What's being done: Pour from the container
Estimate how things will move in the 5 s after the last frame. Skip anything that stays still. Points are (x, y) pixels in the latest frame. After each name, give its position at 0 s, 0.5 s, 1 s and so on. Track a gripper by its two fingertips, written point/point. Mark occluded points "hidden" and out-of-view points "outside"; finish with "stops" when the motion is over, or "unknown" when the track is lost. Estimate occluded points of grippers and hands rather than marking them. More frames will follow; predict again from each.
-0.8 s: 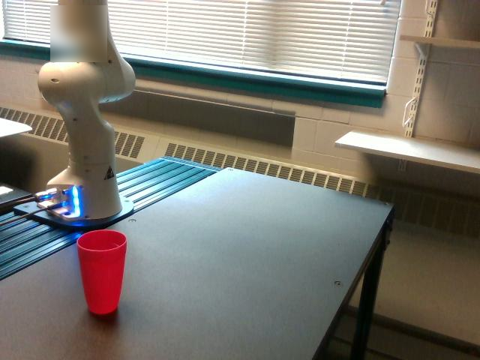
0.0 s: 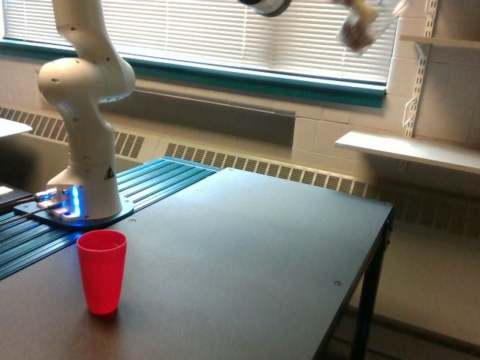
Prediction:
clear plastic cup: (371, 22) (304, 49) (243, 97) (201, 101) (162, 110) (136, 138) (126, 162) (137, 176) (140, 176) (135, 175) (120, 175)
wrapped candies: (356, 34) (287, 67) (230, 107) (200, 111) (170, 118) (142, 143) (132, 165) (142, 179) (143, 181) (138, 181) (123, 183)
gripper: (375, 13)/(375, 13) (303, 50)/(305, 50) (239, 99)/(242, 98) (190, 121)/(194, 120) (169, 113)/(173, 112) (139, 138)/(143, 137) (127, 162)/(130, 161) (144, 176)/(147, 176) (151, 179)/(154, 179) (141, 172)/(144, 171) (123, 172)/(126, 171)

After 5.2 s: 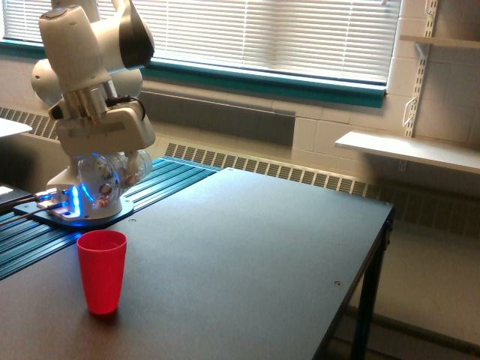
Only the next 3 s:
clear plastic cup: (114, 175) (116, 185) (123, 188) (122, 190) (118, 194) stops
wrapped candies: (118, 184) (121, 191) (126, 193) (125, 196) (123, 200) (108, 218) hidden
gripper: (118, 173)/(121, 173) (118, 181)/(122, 180) (127, 182)/(131, 182) (126, 184)/(129, 184) (124, 188)/(127, 188) (117, 191)/(121, 190) (119, 190)/(122, 190)

